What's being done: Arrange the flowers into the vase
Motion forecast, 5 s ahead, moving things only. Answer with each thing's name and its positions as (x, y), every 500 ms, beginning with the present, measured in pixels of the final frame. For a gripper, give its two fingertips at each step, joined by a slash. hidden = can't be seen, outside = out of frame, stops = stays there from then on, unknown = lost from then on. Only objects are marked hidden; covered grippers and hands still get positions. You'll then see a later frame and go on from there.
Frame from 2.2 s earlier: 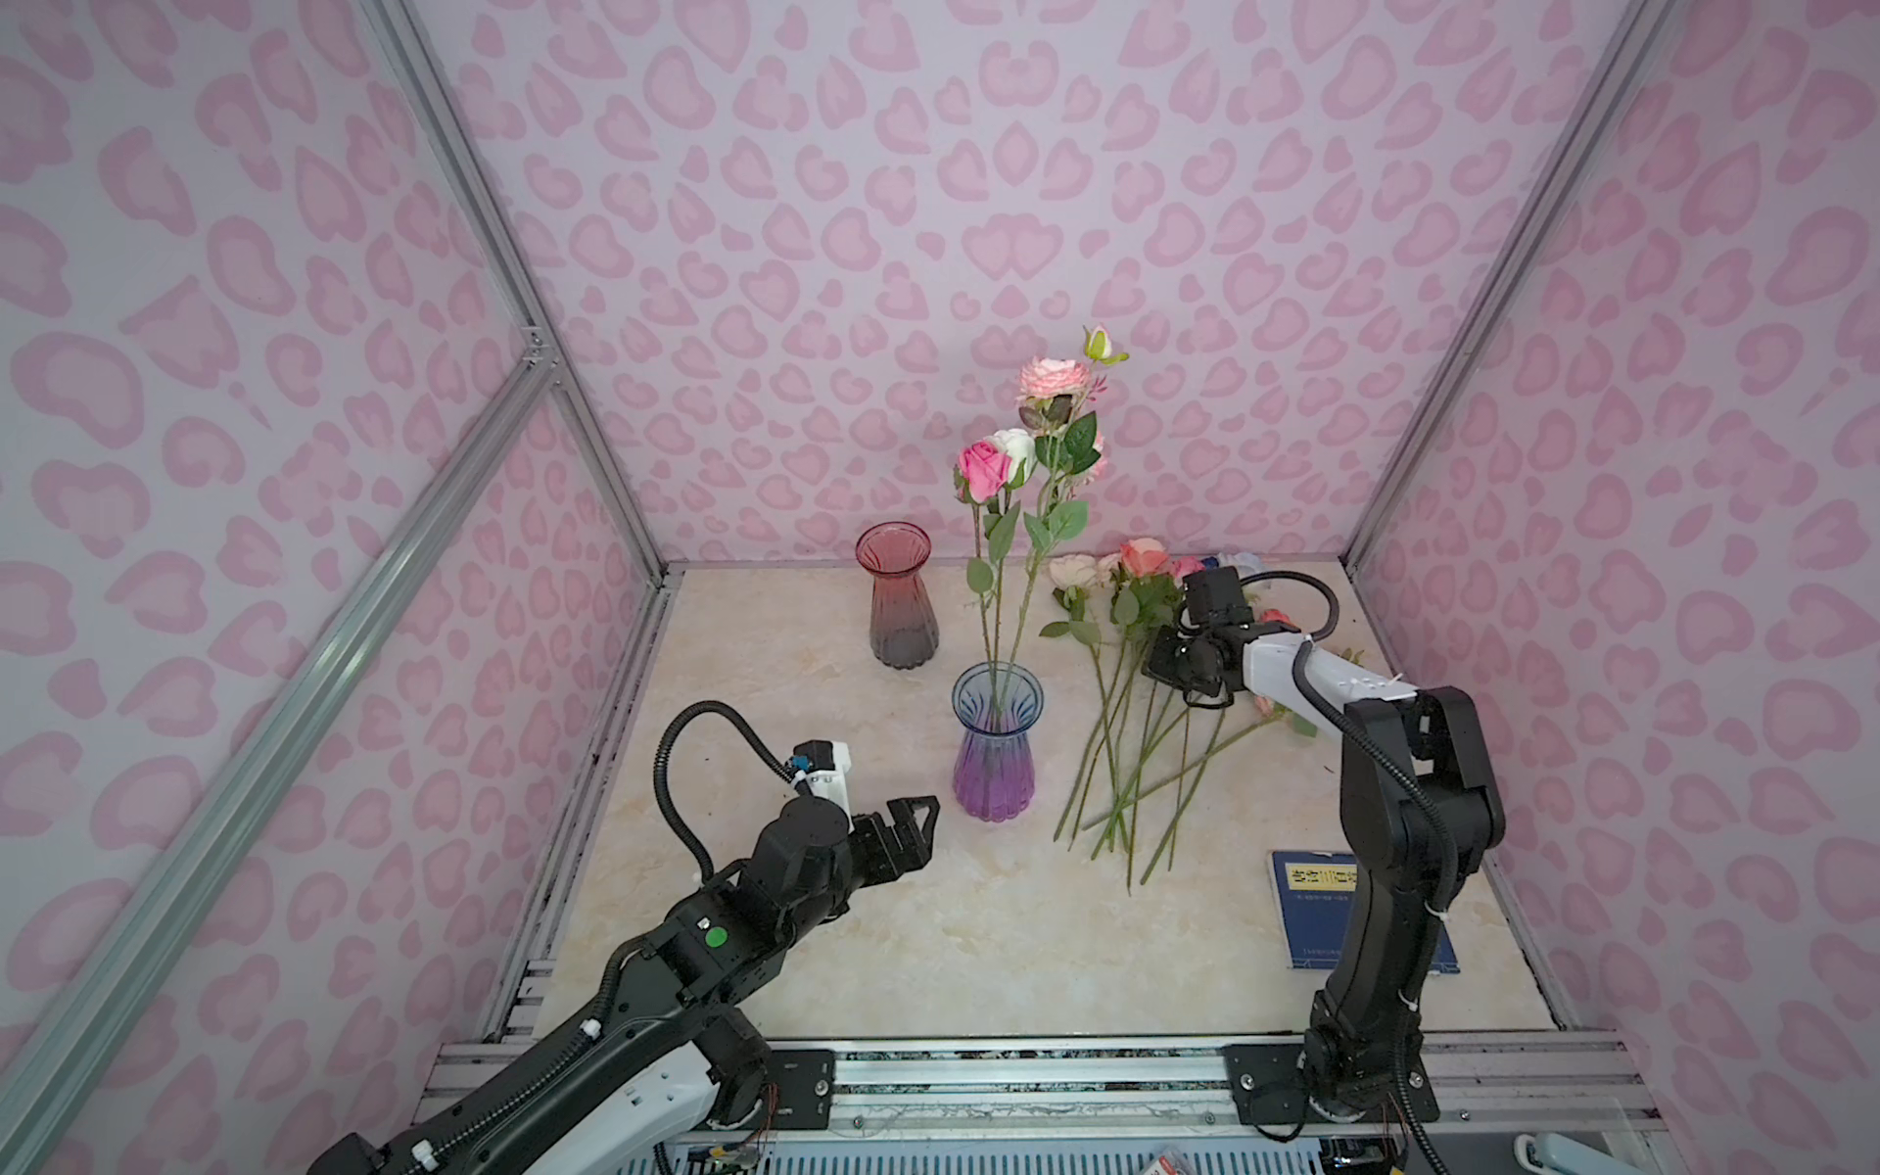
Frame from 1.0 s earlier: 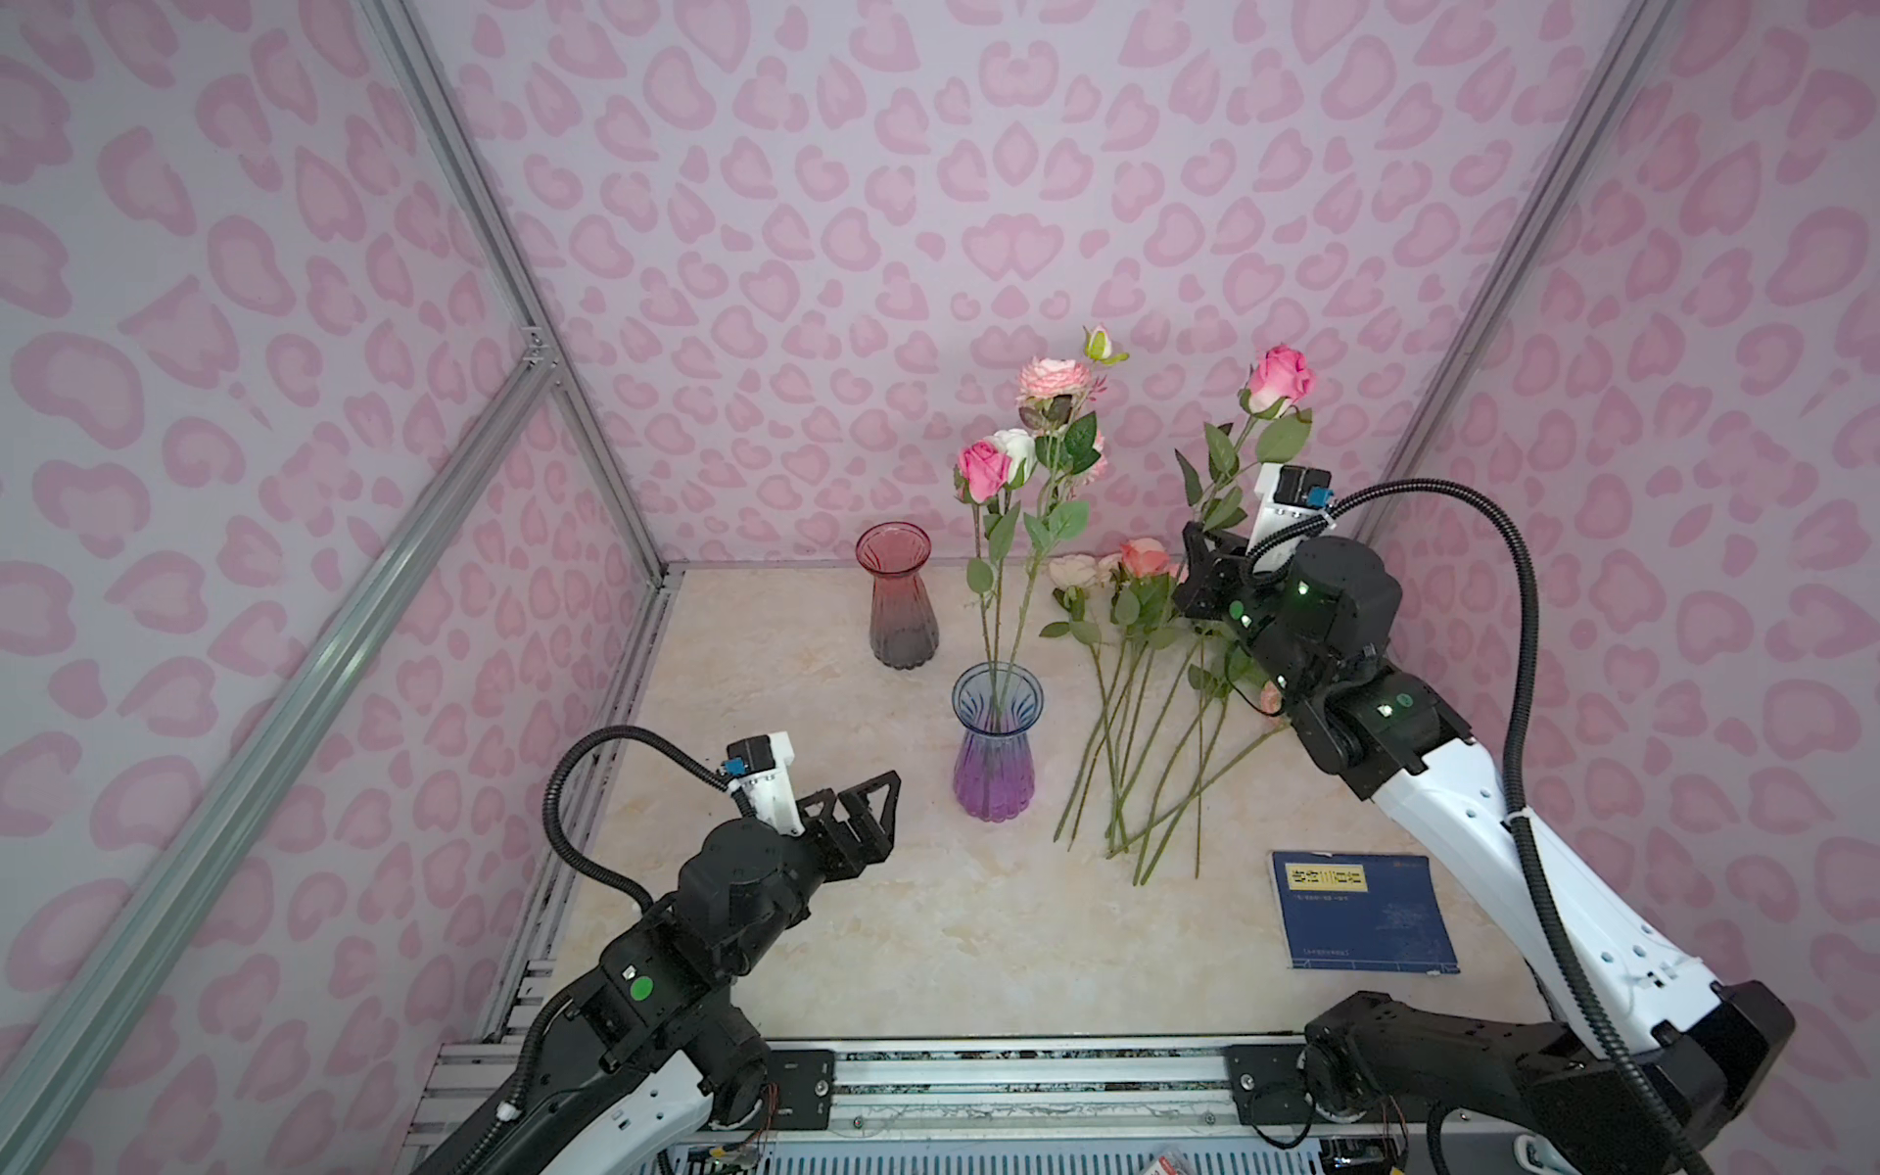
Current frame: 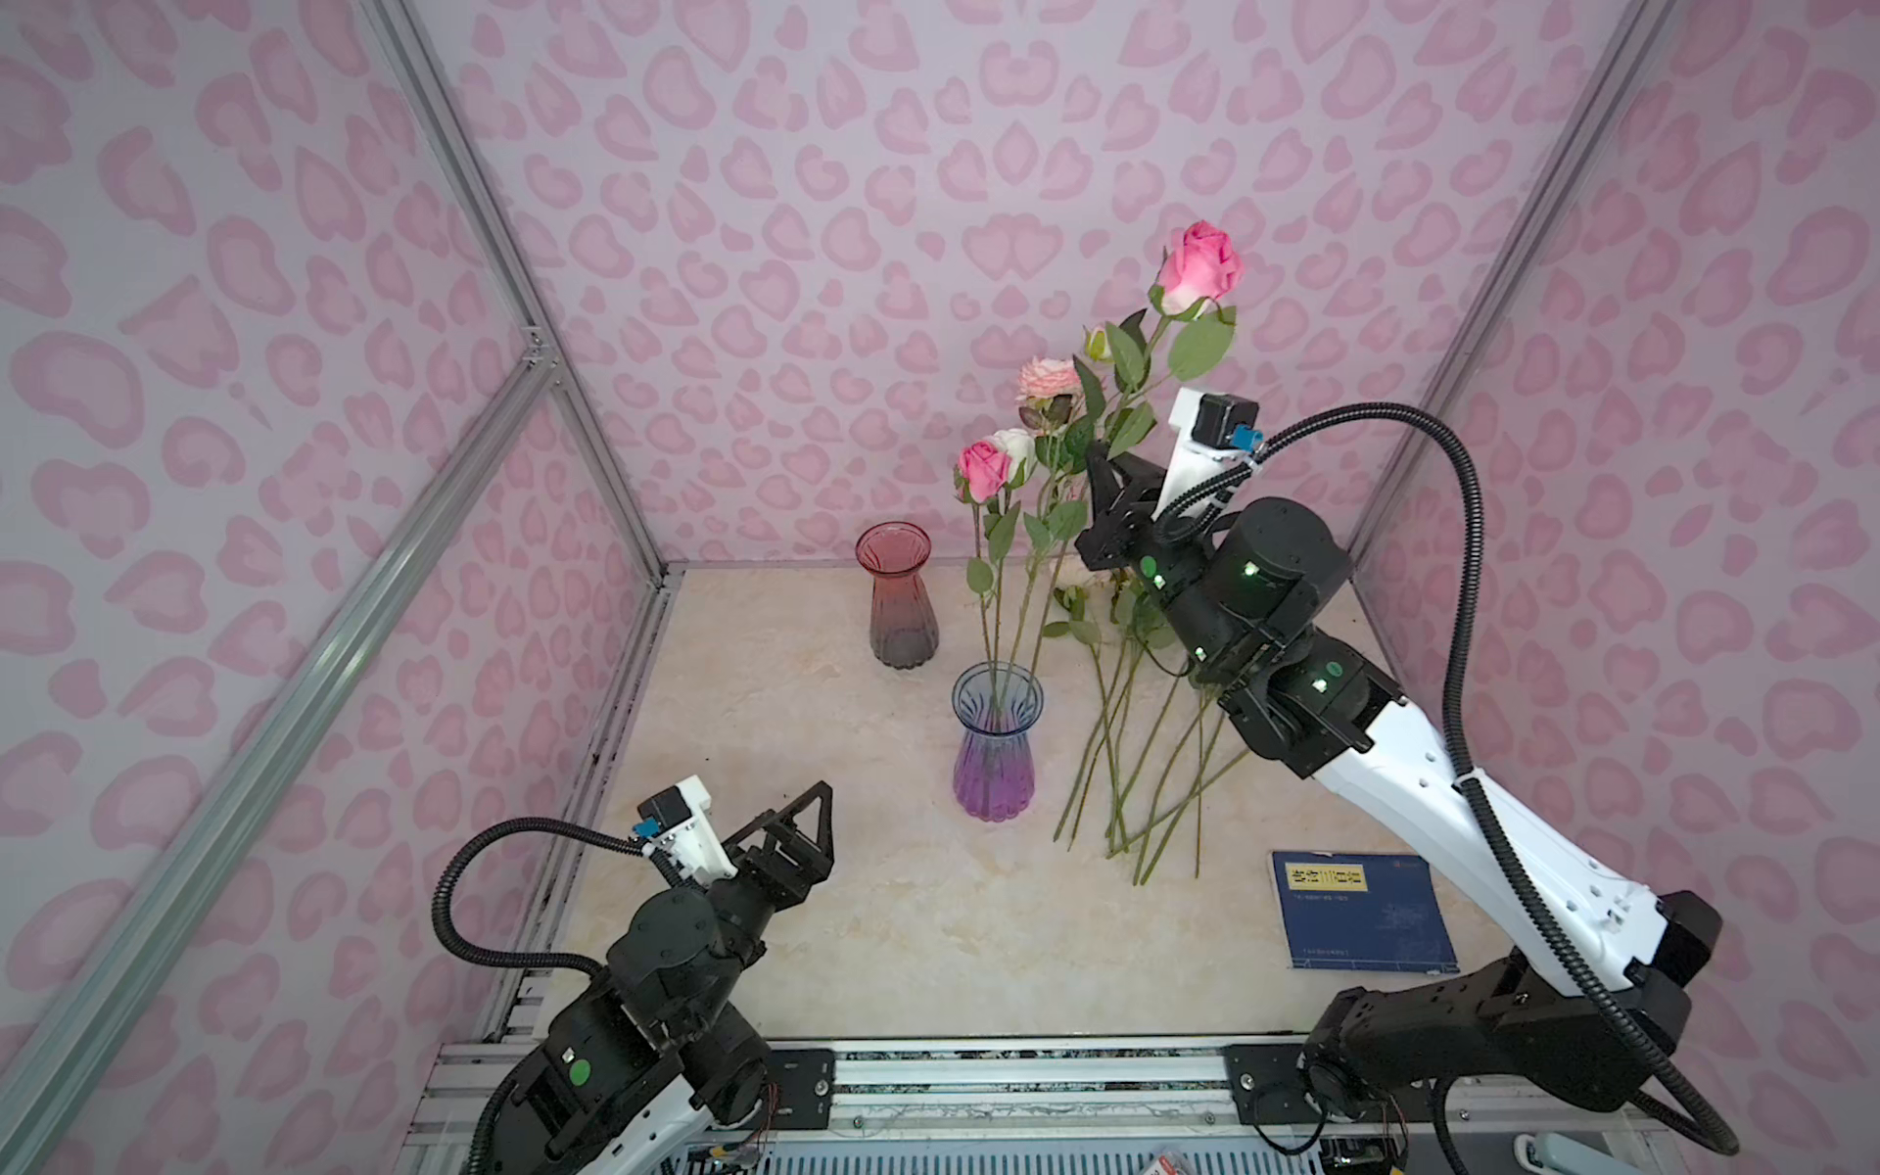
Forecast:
deep pink rose: (1119, 438) (1049, 541) (1031, 600) stops
pale blue-white rose: (1187, 673) (1187, 673) (1187, 673) (1187, 673) (1187, 673) (1187, 673) (1187, 673) (1187, 673) (1188, 669) (1196, 637) (1212, 579)
robot's left gripper: (778, 811)/(828, 786) (788, 818)/(838, 793) (801, 823)/(852, 797) (828, 820)/(881, 795) (895, 851)/(952, 830) (919, 844)/(976, 830) (916, 841)/(975, 829) (916, 835)/(976, 824) (913, 837)/(974, 825) (916, 829)/(977, 818) (908, 819)/(970, 809)
robot's right gripper: (1089, 448)/(1090, 448) (1022, 564)/(1026, 563) (1011, 602)/(1033, 597) (1082, 615)/(1112, 611) (1211, 685)/(1232, 694) (1197, 680)/(1218, 690) (1175, 668)/(1188, 675) (1170, 654)/(1183, 661) (1178, 679)/(1184, 683) (1178, 638)/(1179, 638) (1200, 580)/(1201, 581)

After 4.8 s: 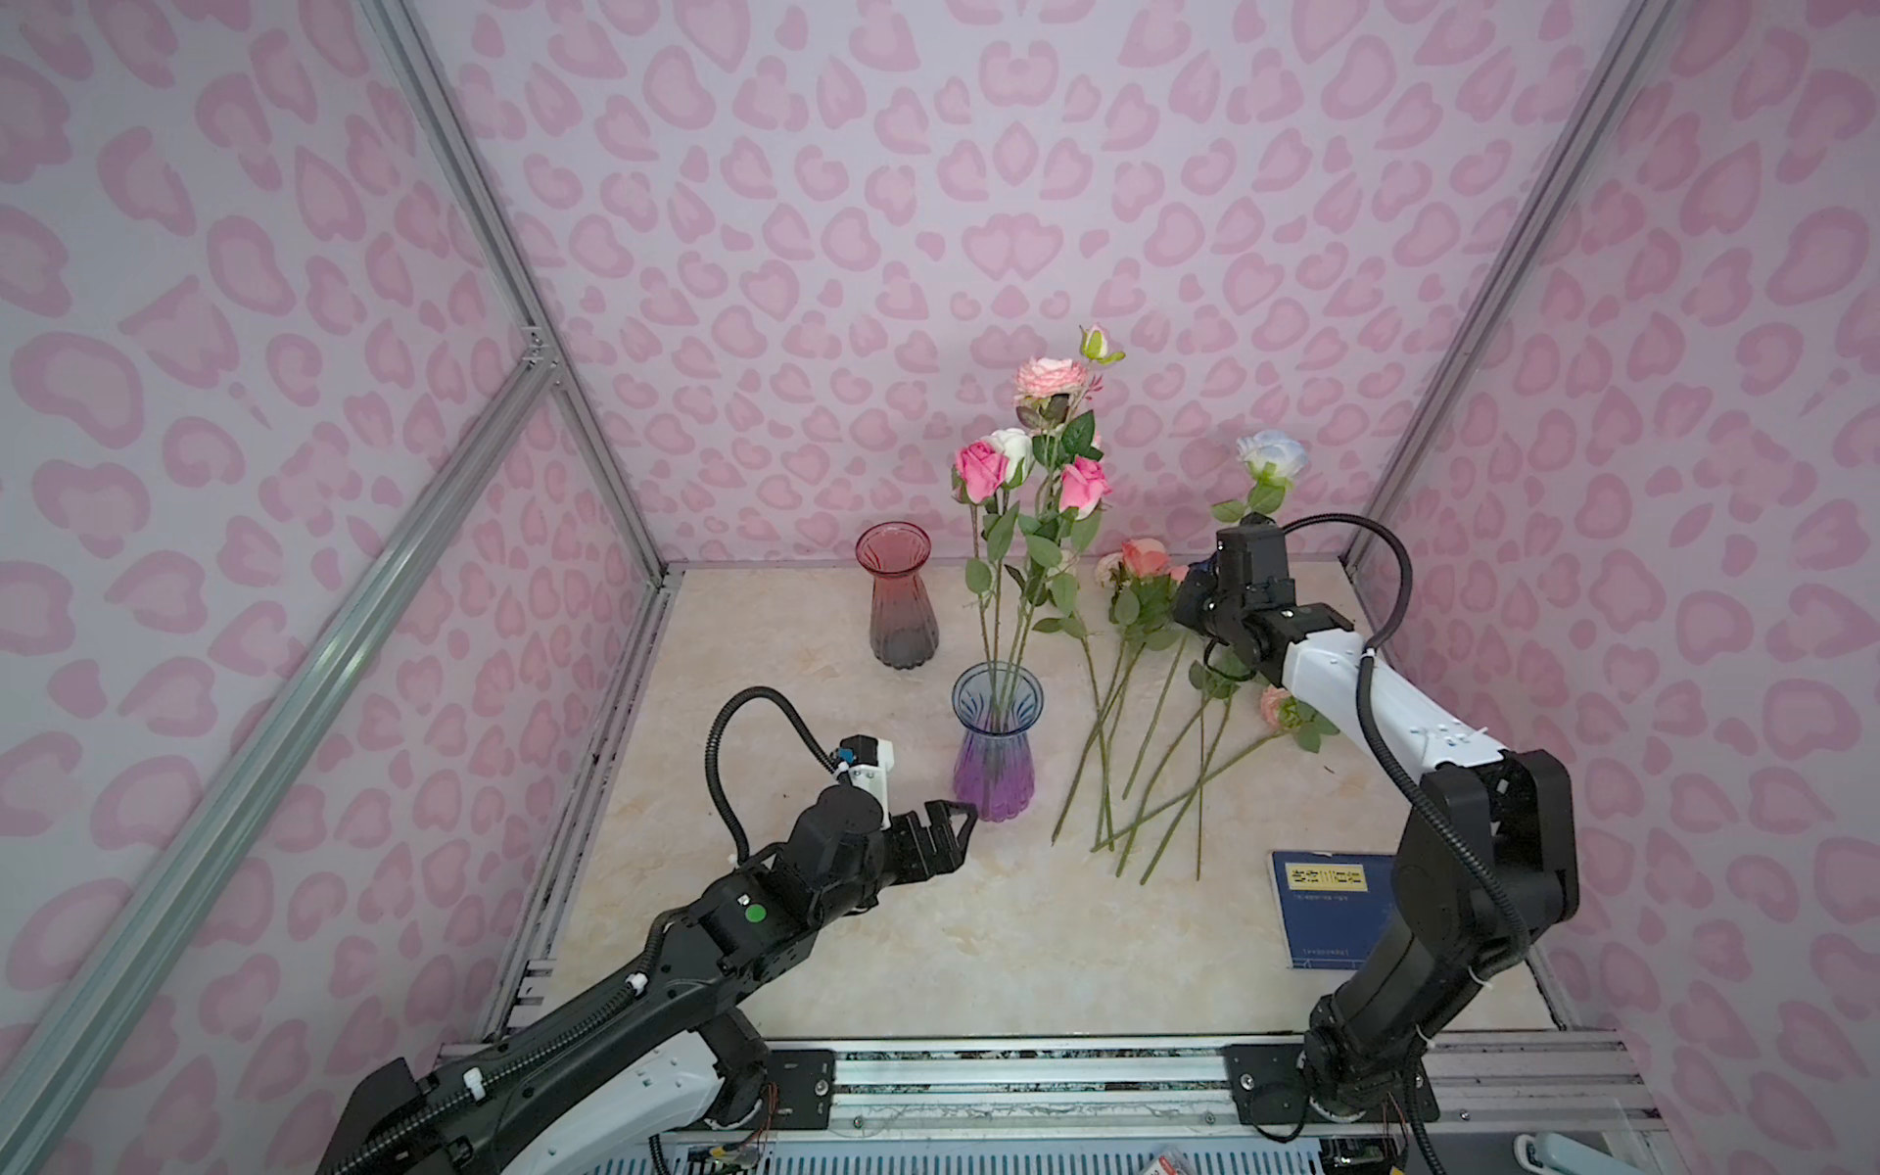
pale blue-white rose: (1204, 596) (1216, 542) (1220, 480) (1145, 429) (1040, 493) (1008, 567) (988, 609) (946, 589) stops
robot's left gripper: (915, 823)/(976, 812) (879, 801)/(940, 791) (778, 819)/(824, 796) (798, 821)/(851, 797) (812, 820)/(864, 798) (819, 818)/(871, 797) (826, 819)/(880, 797) (835, 817)/(890, 795) (880, 818)/(938, 803) (909, 841)/(964, 827) (900, 834)/(955, 824)
robot's right gripper: (1191, 596)/(1192, 596) (1212, 566)/(1213, 566) (1191, 547)/(1192, 547) (1083, 464)/(1085, 464) (1013, 549)/(1014, 549) (979, 617)/(981, 616) (974, 628)/(991, 621) (1002, 617)/(1023, 609) (1111, 608)/(1141, 605) (1219, 680)/(1245, 691) (1194, 685)/(1200, 687)

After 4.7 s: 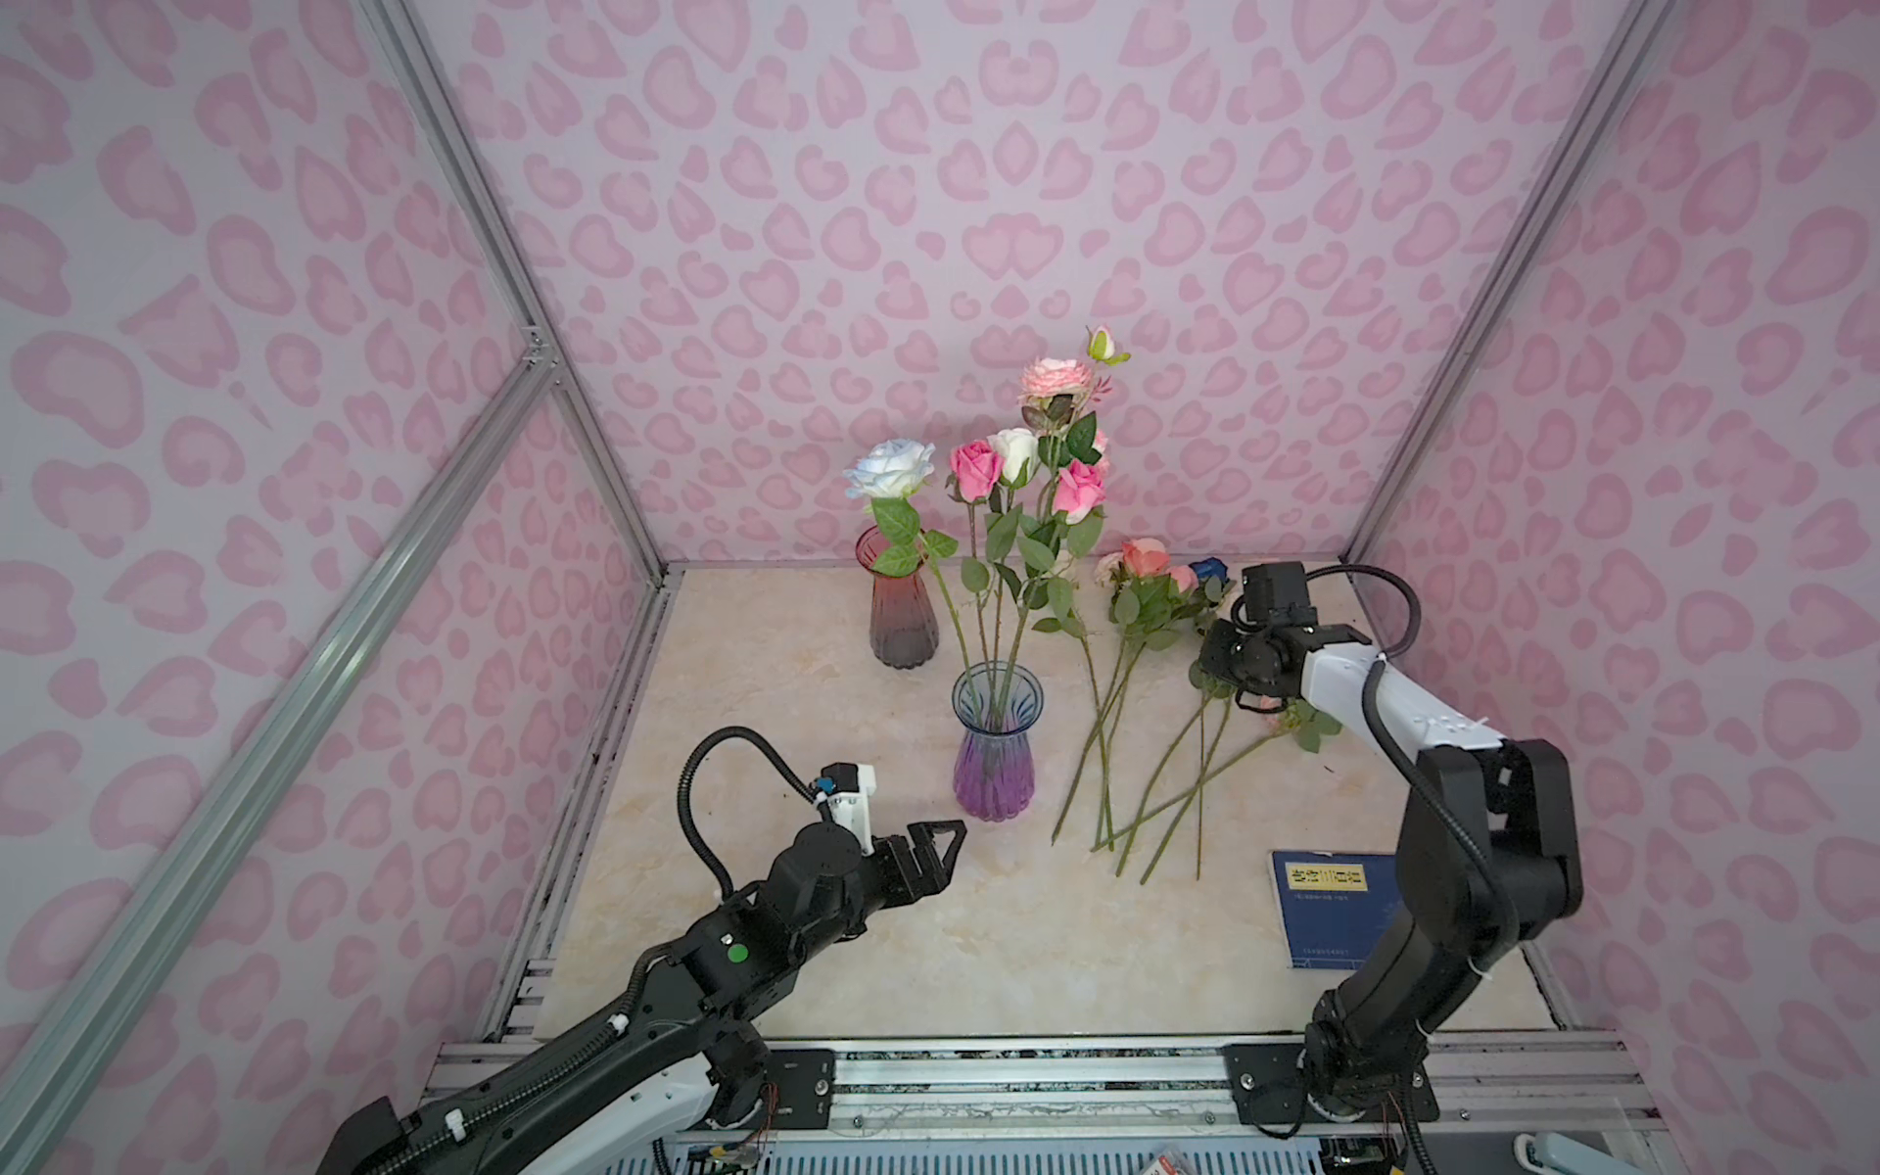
dark blue rose: (1204, 690) (1208, 661) (1218, 611) (1257, 537) (1241, 467) (1122, 426) (1041, 438) (1012, 547) (1028, 600) (971, 603) (862, 637)
robot's left gripper: (909, 841)/(964, 828) (897, 832)/(954, 823) (903, 828)/(962, 820) (889, 809)/(947, 799) (836, 783)/(890, 764) (802, 814)/(845, 785) (797, 820)/(841, 790) (806, 823)/(854, 792) (819, 817)/(869, 787) (826, 815)/(876, 785) (849, 807)/(903, 779)
robot's right gripper: (1205, 656)/(1229, 666) (1197, 685)/(1198, 685) (1214, 617)/(1215, 617) (1223, 604)/(1223, 604) (1230, 571)/(1230, 571) (1090, 490)/(1090, 489) (1033, 552)/(1033, 552) (1019, 622)/(1020, 621) (1010, 617)/(1025, 611) (1029, 625)/(1050, 617) (1078, 629)/(1102, 621)

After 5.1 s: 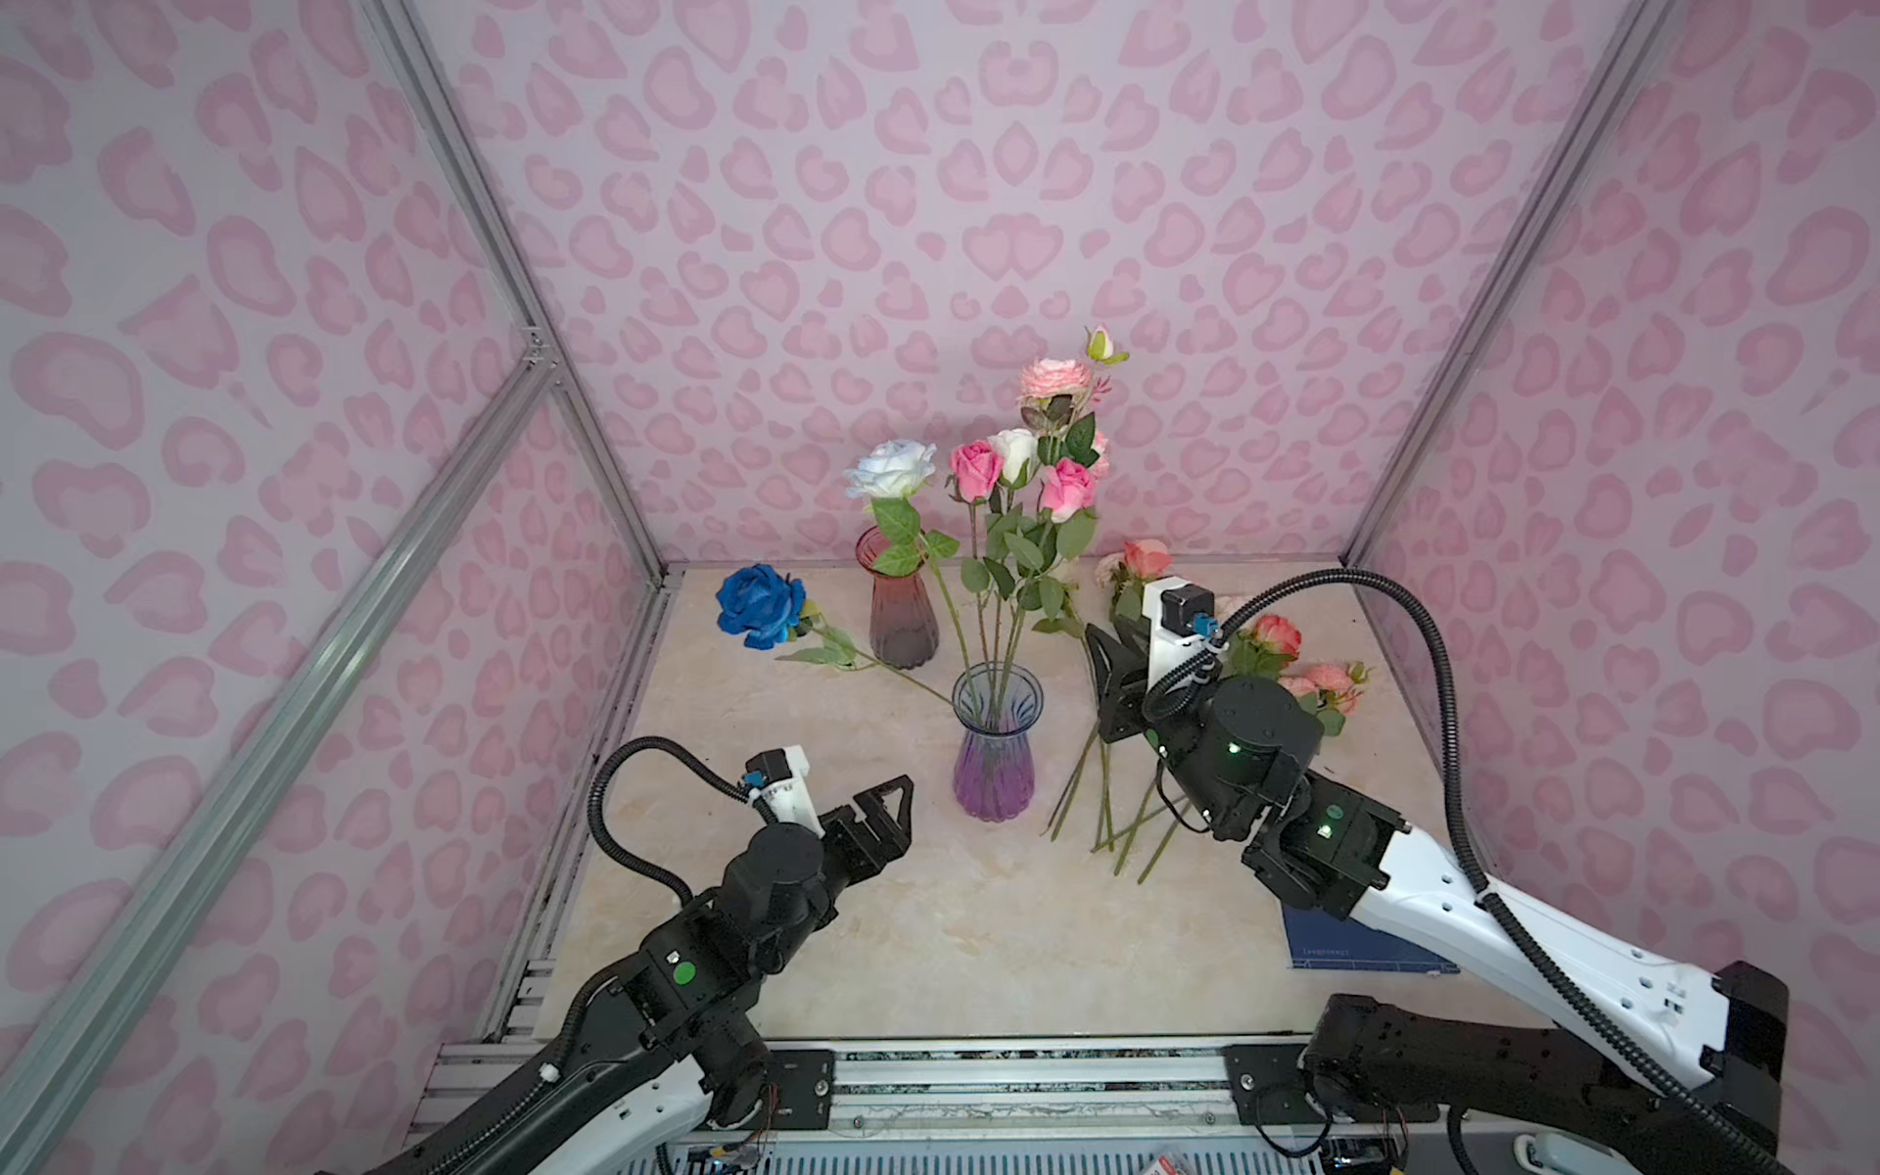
light pink rose: (1125, 679) (1125, 679) (1125, 679) (1125, 679) (1125, 679) (1122, 679) (1120, 676) (1140, 667) (1179, 645) (1205, 604) (1192, 538)
robot's left gripper: (854, 807)/(910, 781) (873, 802)/(932, 784) (900, 861)/(960, 848) (974, 869)/(1038, 880) (961, 840)/(1029, 855) (939, 839)/(1007, 850) (935, 838)/(1005, 849) (933, 837)/(1003, 848) (934, 831)/(1003, 841) (940, 820)/(1011, 830) (860, 810)/(925, 802)
robot's right gripper: (1089, 627)/(1114, 620) (1147, 620)/(1172, 618) (1253, 682)/(1279, 695) (1213, 713)/(1233, 727) (1128, 666)/(1143, 676) (1114, 671)/(1122, 677) (1115, 678)/(1115, 678) (1132, 669)/(1132, 669) (1174, 671)/(1174, 671) (1189, 646)/(1189, 646) (1173, 612)/(1173, 612)

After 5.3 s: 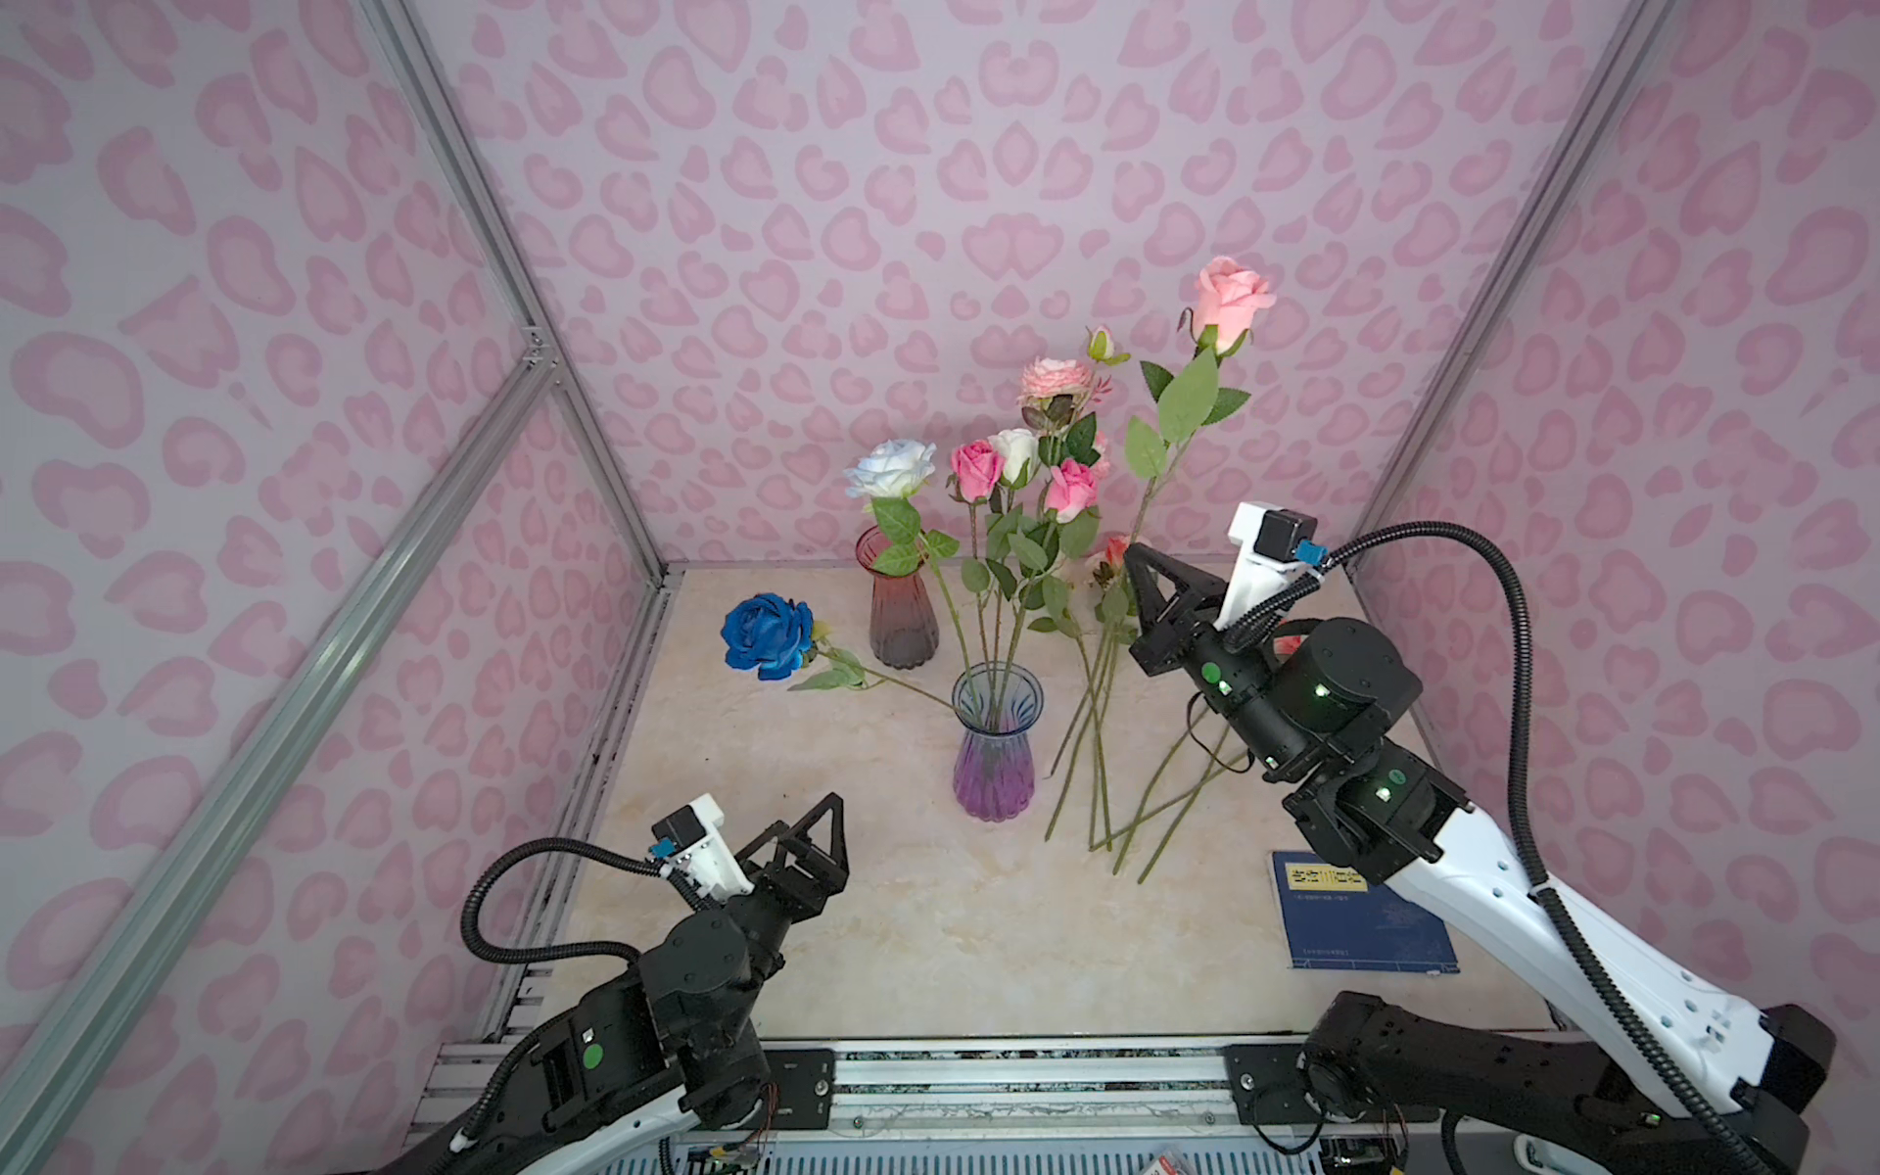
light pink rose: (1155, 479) (1090, 417) (1054, 558) (1052, 602) stops
large coral rose: (1225, 723) (1225, 723) (1225, 723) (1225, 723) (1225, 723) (1225, 723) (1225, 723) (1220, 719) (1202, 693) (1217, 632) (1224, 590)
robot's left gripper: (787, 822)/(839, 798) (798, 824)/(857, 800) (815, 821)/(876, 801) (834, 819)/(897, 800) (857, 816)/(922, 800) (940, 834)/(1011, 827) (966, 844)/(1039, 841) (968, 835)/(1041, 834) (967, 828)/(1040, 828) (952, 825)/(1025, 825) (924, 816)/(995, 813)
robot's right gripper: (1128, 550)/(1128, 550) (1068, 500)/(1069, 500) (1036, 614)/(1036, 614) (1038, 636)/(1046, 634) (1110, 657)/(1130, 654) (1179, 701)/(1201, 707) (1178, 733)/(1202, 744) (1178, 723)/(1193, 730) (1186, 711)/(1187, 711) (1196, 655)/(1196, 655) (1179, 656)/(1179, 656)

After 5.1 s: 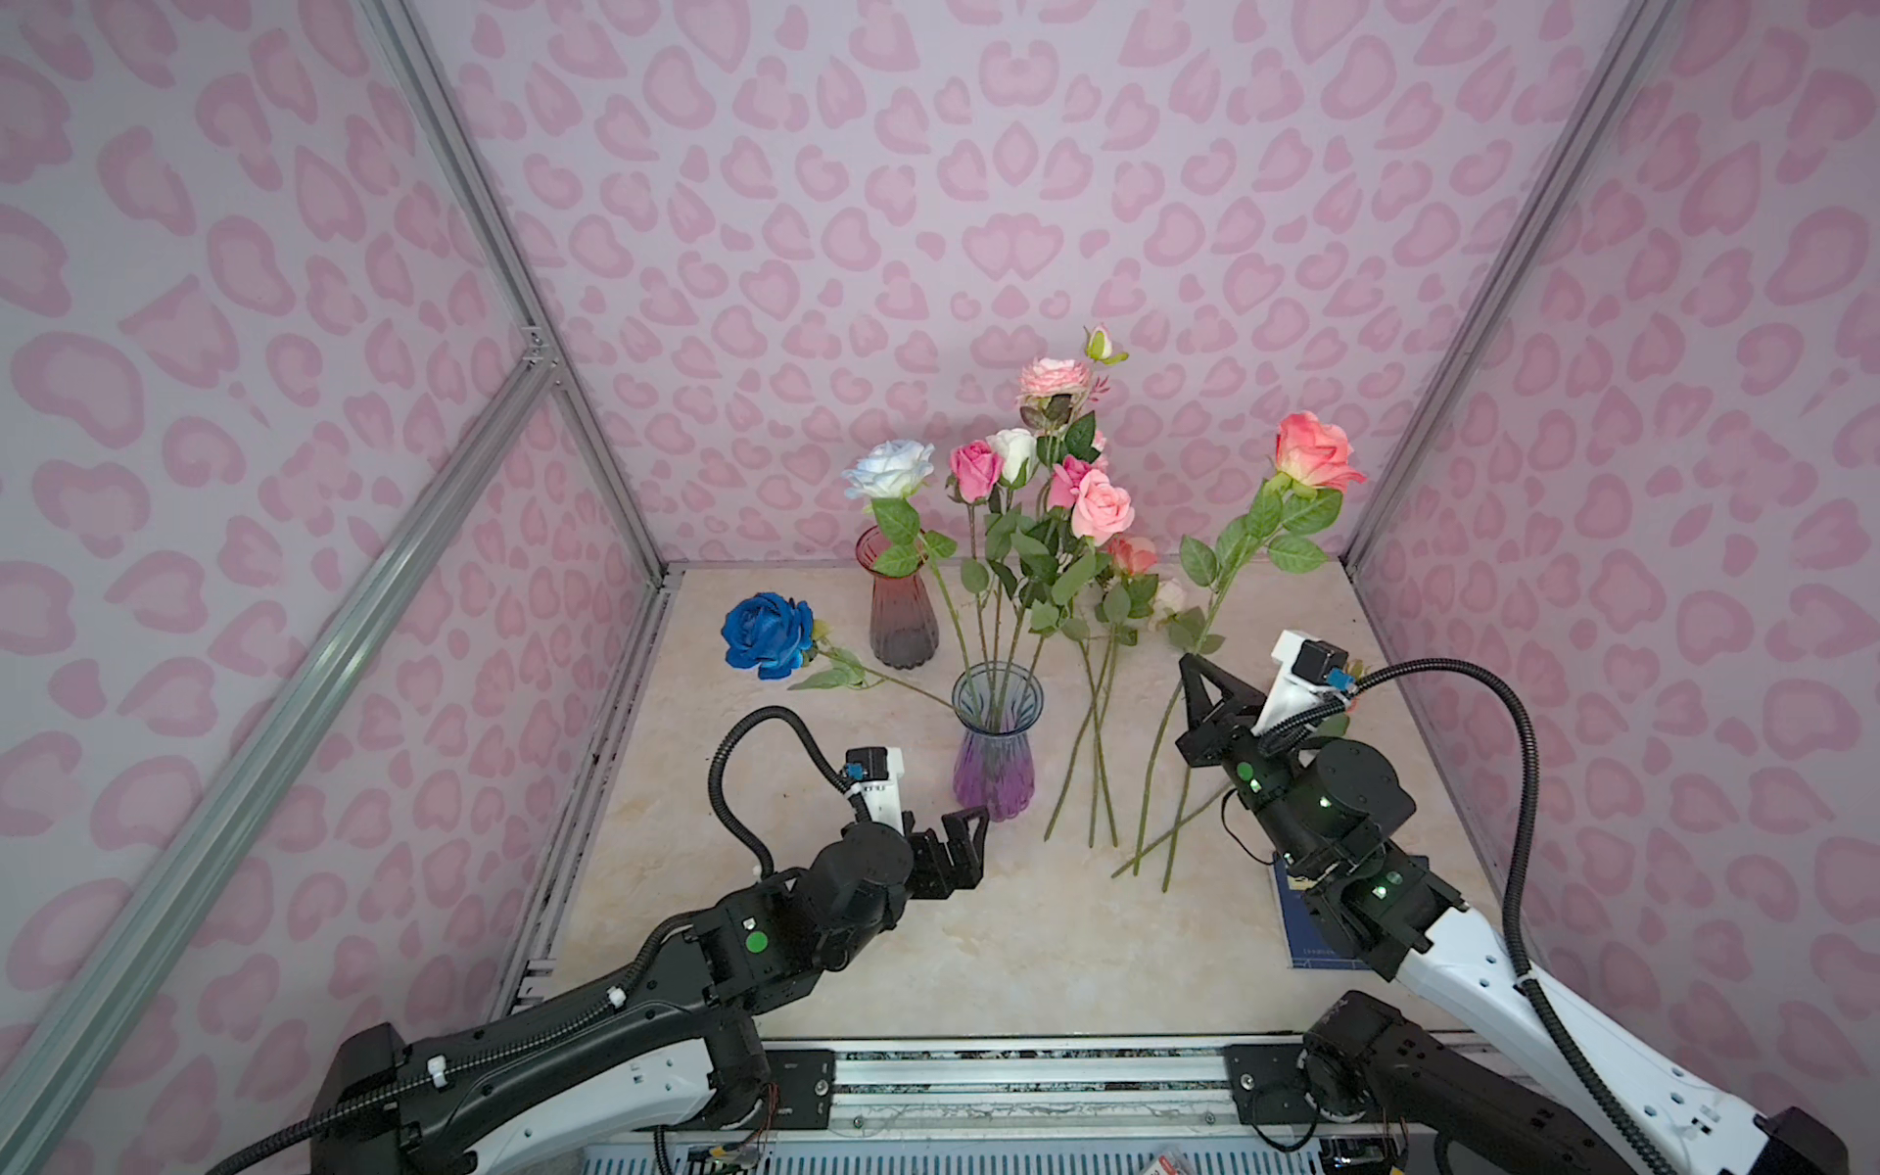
large coral rose: (1225, 582) (1222, 517) (1093, 429) (1031, 462) (1028, 536) (1040, 582) (1047, 628) (1060, 619) stops
robot's left gripper: (915, 815)/(986, 812) (847, 821)/(909, 799) (837, 824)/(896, 801) (840, 824)/(900, 803) (843, 826)/(905, 806) (850, 828)/(914, 808) (866, 819)/(933, 804) (873, 813)/(942, 801) (853, 816)/(924, 800) (858, 827)/(931, 811) (855, 836)/(926, 819)
robot's right gripper: (1186, 657)/(1186, 657) (1164, 609)/(1164, 609) (1039, 545)/(1040, 545) (994, 530)/(995, 530) (997, 634)/(997, 634) (998, 649)/(1009, 644) (1001, 654)/(1024, 645) (1047, 669)/(1076, 660) (1061, 674)/(1094, 665) (1081, 751)/(1107, 750) (1015, 807)/(1032, 809)

